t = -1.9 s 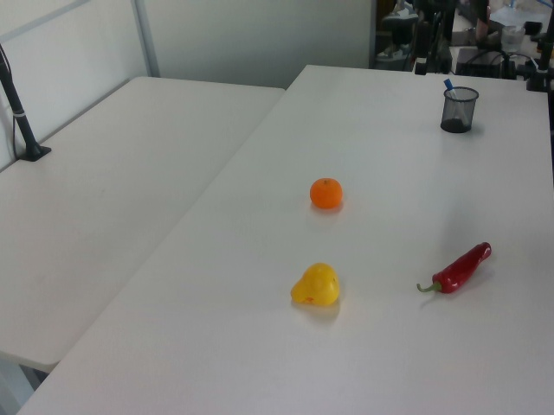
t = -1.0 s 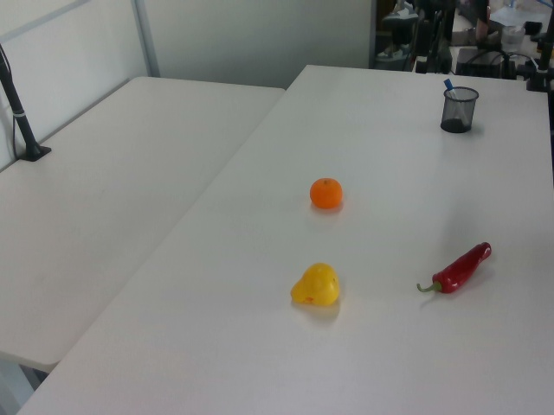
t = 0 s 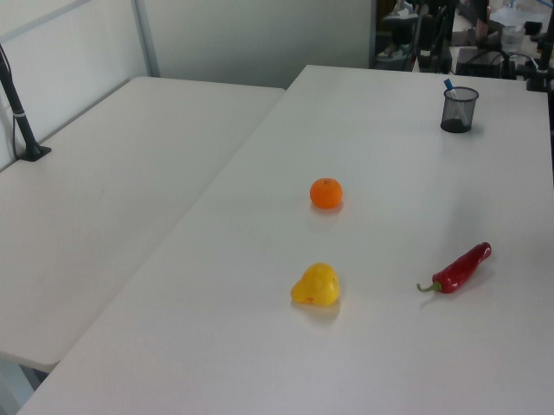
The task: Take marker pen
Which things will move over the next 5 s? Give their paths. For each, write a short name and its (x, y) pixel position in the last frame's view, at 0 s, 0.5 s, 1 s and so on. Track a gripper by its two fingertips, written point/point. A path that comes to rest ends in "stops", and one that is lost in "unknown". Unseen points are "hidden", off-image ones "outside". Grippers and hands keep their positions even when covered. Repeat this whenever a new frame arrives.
blue-capped marker pen: (457, 103) (457, 103) (457, 103) (457, 103) (457, 103) (457, 103) (457, 103) (457, 103) (457, 103) (458, 99) (457, 67)
gripper: (435, 53)/(424, 67) (437, 40)/(423, 53) (443, 17)/(424, 30) (447, 21)/(427, 34) (448, 43)/(431, 55) (455, 60)/(441, 71) (452, 70)/(440, 80) (452, 77)/(441, 87) (452, 82)/(445, 89) (451, 84)/(447, 87) (451, 50)/(448, 53)

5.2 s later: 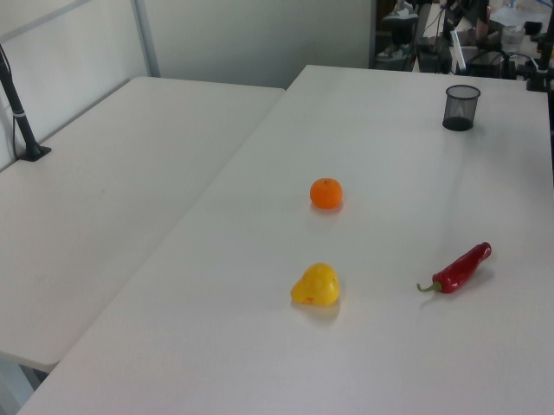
blue-capped marker pen: (457, 48) (449, 35) (436, 65) (420, 115) (405, 168) (386, 203) (379, 213) (382, 208) (387, 199) (390, 192) (393, 187)
gripper: (453, 25)/(449, 27) (448, 5)/(445, 7) (429, 38)/(426, 40) (403, 90)/(401, 92) (388, 145)/(386, 148) (368, 180)/(366, 183) (357, 193)/(355, 196) (358, 193)/(350, 206) (370, 160)/(359, 177) (413, 99)/(400, 114) (441, 58)/(425, 70)

